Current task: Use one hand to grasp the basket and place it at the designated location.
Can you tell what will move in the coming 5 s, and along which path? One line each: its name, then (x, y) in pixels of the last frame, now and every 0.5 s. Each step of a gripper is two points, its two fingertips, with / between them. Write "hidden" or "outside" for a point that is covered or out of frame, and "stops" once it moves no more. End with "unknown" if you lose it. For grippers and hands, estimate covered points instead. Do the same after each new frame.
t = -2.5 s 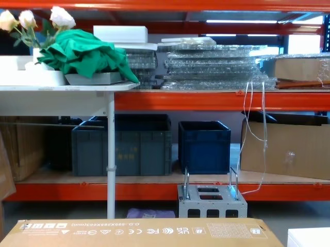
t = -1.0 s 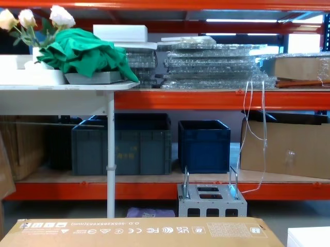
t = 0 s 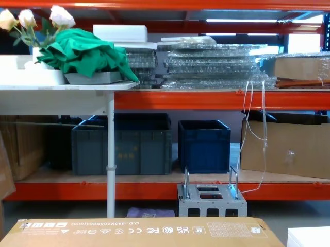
clear plastic basket with brown handle bar: hidden hidden hidden hidden hidden (319, 149) (306, 156) (292, 164) (278, 173) (265, 181) (253, 189)
black robot gripper: outside outside outside outside outside outside outside outside outside (319, 139)/(322, 146) (302, 159)/(307, 168)

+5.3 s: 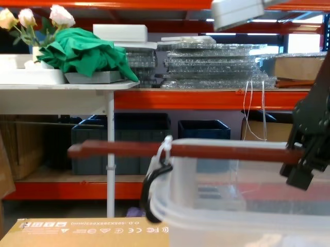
clear plastic basket with brown handle bar: (245, 196) (231, 201) (223, 203) (214, 210) (215, 217) (216, 225) (218, 231) (219, 235) stops
black robot gripper: (289, 177)/(296, 187) (272, 192)/(281, 203) (257, 197)/(264, 209) (248, 216)/(254, 231) (249, 230)/(259, 238) (251, 244)/(264, 246) (251, 246)/(269, 246) (249, 246)/(276, 246) (246, 236)/(279, 246) (247, 214)/(270, 246) (250, 181)/(266, 217)

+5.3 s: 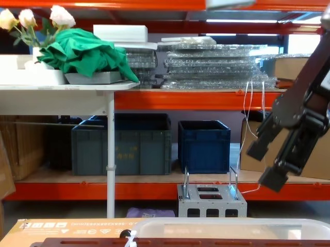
black robot gripper: (253, 157)/(269, 188) (256, 142)/(272, 169) (253, 149)/(270, 179) (247, 174)/(265, 209) (241, 205)/(259, 241) (239, 228)/(265, 246) (238, 244)/(266, 246) (239, 246)/(268, 246) (245, 246)/(262, 246) (248, 246)/(256, 246) (250, 246)/(257, 246)

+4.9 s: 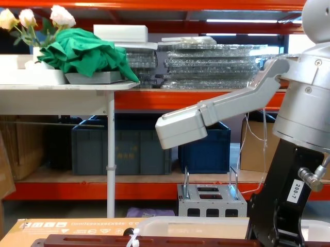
clear plastic basket with brown handle bar: (222, 234) (224, 228) (230, 213) (251, 195) (266, 188) (281, 181) (303, 178) (314, 169) (324, 143) (327, 123) hidden
black robot gripper: (250, 246)/(257, 246) (251, 245)/(256, 246) (255, 225)/(258, 236) (279, 184)/(279, 192) (301, 168)/(302, 175) (323, 151)/(325, 158) outside outside outside outside outside

